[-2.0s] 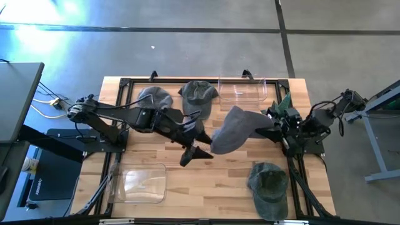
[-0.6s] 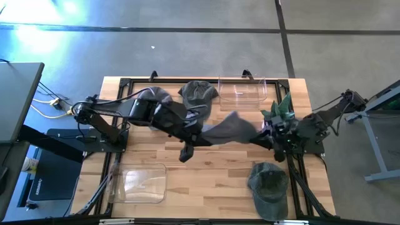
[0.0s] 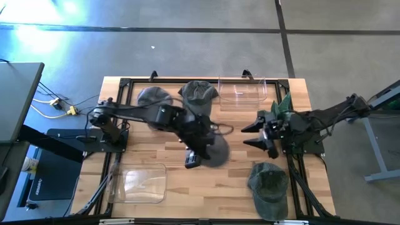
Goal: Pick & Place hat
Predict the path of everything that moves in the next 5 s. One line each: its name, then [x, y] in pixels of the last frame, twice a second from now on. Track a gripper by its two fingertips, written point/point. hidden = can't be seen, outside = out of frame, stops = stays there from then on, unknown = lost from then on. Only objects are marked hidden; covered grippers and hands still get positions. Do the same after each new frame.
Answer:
gray baseball cap: [212, 149] [216, 161] [219, 173] [220, 177] [219, 176] [219, 176] [221, 181] [221, 179] [225, 181] [227, 183] [226, 185]
robot's left gripper: [209, 159]/[209, 159] [213, 168]/[212, 171] [218, 161]/[216, 167] [210, 154]/[209, 161] [191, 167]/[190, 174] [198, 156]/[199, 162] [210, 156]/[209, 162] [219, 164]/[216, 169] [215, 173]/[209, 176] [212, 175]/[208, 180] [211, 172]/[209, 175]
robot's right gripper: [243, 142]/[241, 132] [240, 159]/[238, 150] [245, 166]/[245, 158] [240, 165]/[241, 156] [236, 157]/[234, 146] [227, 159]/[221, 153] [233, 168]/[229, 166] [231, 167]/[230, 167] [233, 167]/[233, 167] [235, 169]/[235, 169] [237, 173]/[233, 170]

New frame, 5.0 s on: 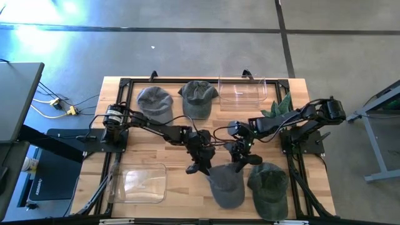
gray baseball cap: [226, 185] [225, 189] [224, 189] [225, 189] [223, 187] [224, 185] [224, 184] [221, 185] [222, 160] [227, 132] [231, 105]
robot's left gripper: [211, 172]/[209, 175] [210, 168]/[210, 169] [207, 170]/[207, 170] [206, 169]/[206, 169] [206, 168]/[206, 168] [207, 165]/[207, 165] [207, 163]/[207, 163] [204, 166]/[203, 168] [202, 146]/[202, 150] [199, 109]/[201, 115] [200, 104]/[202, 110]
robot's right gripper: [237, 173]/[233, 170] [244, 180]/[237, 176] [245, 182]/[238, 178] [251, 178]/[244, 175] [242, 175]/[237, 172] [231, 171]/[224, 166] [233, 173]/[226, 171] [223, 170]/[223, 170] [226, 157]/[225, 157] [234, 91]/[234, 91] [245, 71]/[246, 71]

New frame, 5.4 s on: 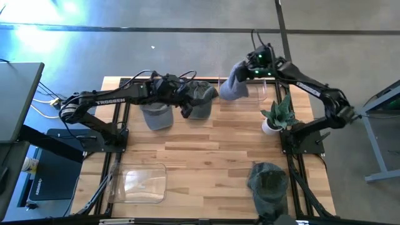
gray baseball cap: [235, 83] [233, 84] [236, 82] [228, 82] [221, 82] stops
robot's left gripper: [193, 98]/[196, 103] [187, 90]/[191, 94] [188, 90]/[192, 94] [188, 90]/[192, 94] [194, 89]/[197, 93] [195, 89]/[198, 93] [197, 83]/[200, 86] [194, 83]/[197, 86] stops
robot's right gripper: [236, 72]/[237, 72] [232, 76]/[232, 76] [233, 73]/[233, 73] [211, 77]/[212, 77] [208, 81]/[211, 79] [208, 83]/[212, 81] [201, 85]/[205, 83] [207, 83]/[212, 81] [210, 80]/[214, 79] [206, 82]/[211, 80] [209, 84]/[214, 83]

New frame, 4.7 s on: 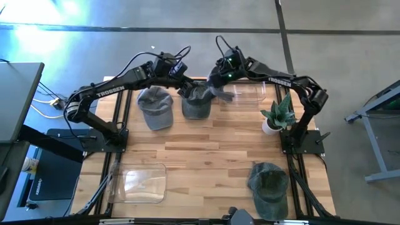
dark green baseball cap: [197, 99] [197, 99] [197, 99] [197, 99] [197, 99] [197, 99] [197, 99] [198, 104] [201, 111] [202, 113] [208, 130]
robot's left gripper: [193, 81]/[197, 84] [193, 81]/[197, 85] [188, 84]/[192, 88] [188, 86]/[191, 90] [188, 91]/[192, 94] [186, 83]/[193, 85] [186, 85]/[193, 87] [187, 95]/[191, 96] [195, 108]/[196, 108] [195, 108]/[197, 109] [207, 140]/[207, 140]
robot's right gripper: [205, 84]/[209, 83] [213, 79]/[218, 78] [223, 77]/[227, 72] [234, 120]/[238, 112] [235, 124]/[240, 116] [235, 127]/[240, 118] [235, 125]/[240, 116] [235, 125]/[239, 116] [237, 127]/[241, 118] [243, 125]/[246, 115] [244, 132]/[246, 121]

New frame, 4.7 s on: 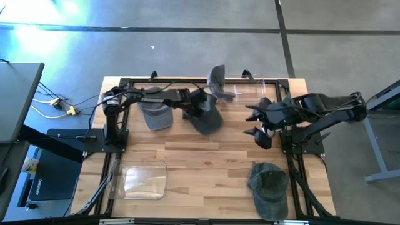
dark green baseball cap: [203, 114] [211, 141] [210, 141] [214, 140] [221, 145] [223, 169] [223, 173] [227, 174] [238, 180] [249, 185] [256, 191]
robot's left gripper: [199, 115]/[201, 116] [205, 147]/[205, 147] [185, 137]/[190, 141] [197, 135]/[201, 138] [213, 139]/[213, 140] [222, 161]/[222, 161] [221, 162]/[221, 162] [221, 161]/[221, 161] [231, 156]/[227, 167] [247, 164]/[239, 176] [250, 166]/[239, 178]
robot's right gripper: [244, 133]/[246, 122] [244, 133]/[246, 122] [244, 133]/[247, 122] [246, 141]/[248, 129] [243, 155]/[245, 144] [241, 152]/[237, 139] [236, 167]/[227, 156] [240, 176]/[240, 176] [249, 179]/[249, 179] [255, 180]/[255, 180] [265, 187]/[265, 187]

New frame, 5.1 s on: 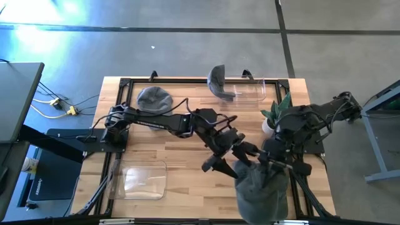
dark green baseball cap: [257, 192] [262, 191] [266, 191] [269, 192] [268, 192] [262, 191] [252, 190] [246, 188] [248, 185] [244, 183] [244, 181]
robot's left gripper: [250, 167]/[238, 179] [232, 171]/[225, 182] [242, 170]/[232, 176] [244, 169]/[237, 176] [255, 158]/[248, 170] [253, 174]/[243, 182] [231, 182]/[229, 182] [239, 178]/[230, 181] [252, 173]/[245, 177] [242, 178]/[232, 180] [249, 175]/[240, 179]
robot's right gripper: [265, 187]/[264, 187] [273, 186]/[273, 185] [281, 188]/[281, 188] [283, 186]/[283, 186] [282, 186]/[281, 186] [280, 185]/[279, 185] [279, 180]/[278, 180] [269, 178]/[269, 178] [256, 170]/[256, 170] [261, 176]/[261, 176] [263, 177]/[263, 177]

